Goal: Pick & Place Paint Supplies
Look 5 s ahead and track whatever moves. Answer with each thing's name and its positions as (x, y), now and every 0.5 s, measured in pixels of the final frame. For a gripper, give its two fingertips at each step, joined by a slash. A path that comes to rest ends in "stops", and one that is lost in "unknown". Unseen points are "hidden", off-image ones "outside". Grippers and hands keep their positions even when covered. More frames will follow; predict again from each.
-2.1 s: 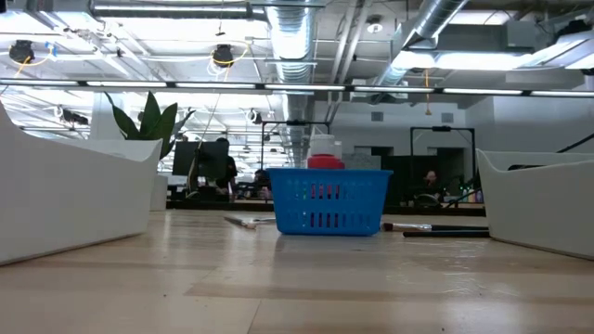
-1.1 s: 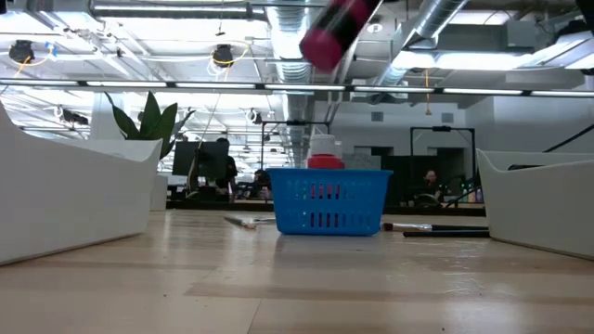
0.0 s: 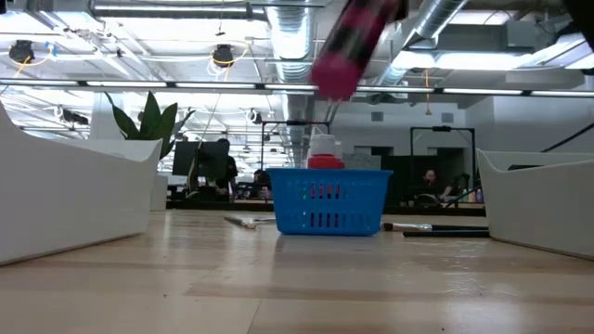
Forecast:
pink paint bottle with black stripes: (355, 40) (354, 66) (352, 92) (351, 118) (349, 123) (348, 130) (350, 141) (351, 158) (338, 172) (317, 180) (309, 186)
robot's right gripper: outside/(383, 18) (414, 43)/(419, 62) (368, 77)/(376, 89) (361, 85)/(369, 96) (360, 92)/(368, 102) (359, 95)/(366, 105) (362, 108)/(369, 117) (363, 130)/(369, 137) (356, 133)/(362, 140) (351, 131)/(362, 142) (325, 77)/(336, 94)

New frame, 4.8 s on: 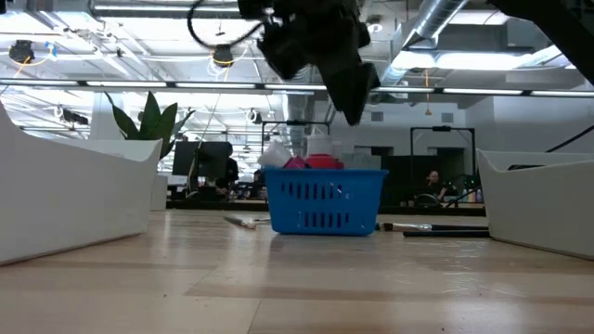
robot's left gripper: outside outside outside outside outside outside outside outside outside (239, 87)/(237, 79) (269, 146)/(269, 143)
robot's right gripper: (345, 109)/(355, 122) (326, 61)/(325, 82) (284, 67)/(271, 85) (269, 123)/(260, 133) (259, 124)/(255, 137) (270, 145)/(266, 156) (272, 147)/(269, 158) (291, 148)/(286, 158) outside outside outside

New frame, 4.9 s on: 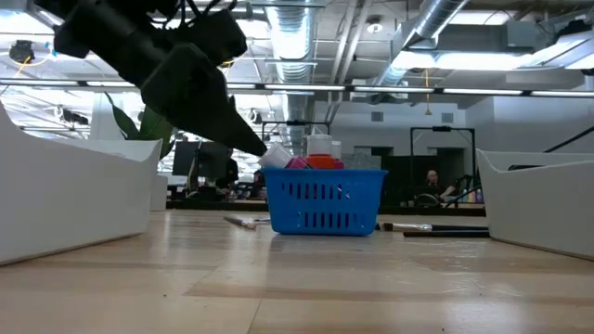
pink paint bottle with black stripes: (309, 186) (314, 187) (314, 187) (314, 187) (314, 187) (319, 184) (330, 177) (329, 171) (311, 43) (338, 30) (341, 67)
robot's left gripper: (265, 150)/(266, 150) (271, 146)/(269, 136) (277, 162)/(276, 158) (281, 159)/(280, 153) (281, 159)/(280, 154) (285, 156)/(285, 153) (295, 143)/(296, 139) (294, 133)/(295, 128) (275, 15)/(273, 3) outside (337, 30)/(339, 17)

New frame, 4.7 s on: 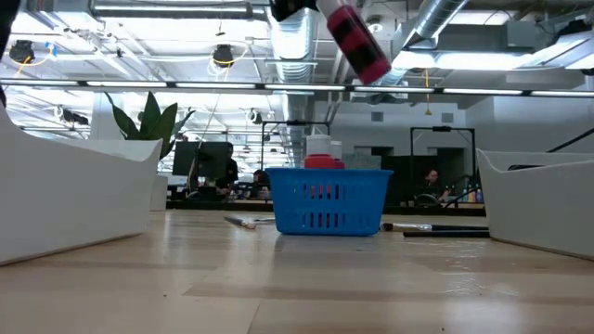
pink paint bottle with black stripes: (353, 36) (332, 88) (312, 140) (307, 159) (306, 169) (310, 177) (319, 177) stops
white plastic bin: (72, 192) (72, 192) (72, 192) (72, 192) (72, 192) (72, 192) (72, 192) (72, 192) (72, 192) (70, 176) (66, 166)
robot's left gripper: (331, 9)/outside (326, 62)/(328, 51) (303, 101)/(304, 92) (296, 129)/(297, 121) (300, 139)/(301, 131) (297, 145)/(299, 133) (302, 124)/(304, 104) (290, 24)/outside (241, 53)/(235, 40) (223, 181)/(217, 184) (231, 192)/(226, 194)

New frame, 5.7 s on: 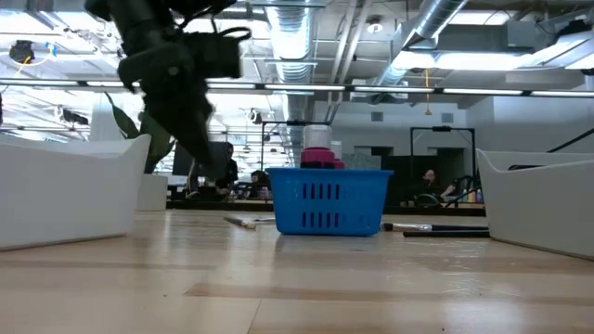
robot's left gripper: (211, 166)/(208, 165) (121, 169)/(120, 169) (82, 167)/(82, 167) (14, 158)/(14, 158) (52, 112)/(52, 112) (52, 131)/(52, 131) (117, 157)/(117, 157) (109, 148)/(109, 148) (213, 110)/(210, 107) (230, 185)/(226, 183) (247, 189)/(241, 187)

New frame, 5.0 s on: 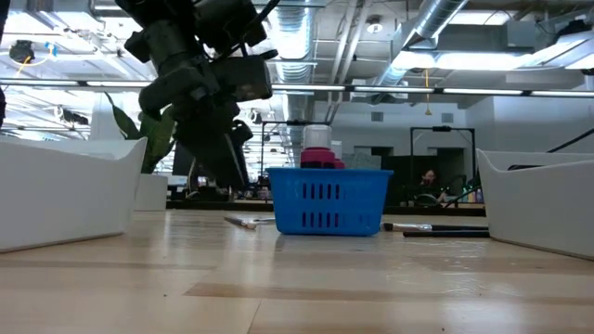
black-handled paintbrush: (239, 223) (239, 223) (222, 223) (205, 223) (198, 223) (188, 222) (187, 222) (185, 215) (182, 208) (174, 163) (165, 107)
robot's left gripper: (247, 189)/(241, 187) (262, 212)/(257, 212) (259, 228)/(254, 229) (255, 195)/(250, 194) (218, 223)/(209, 225) (227, 224)/(218, 226) (227, 224)/(219, 226) (221, 226)/(221, 226) (223, 210)/(223, 210) (233, 114)/(233, 114) (231, 71)/(231, 71)

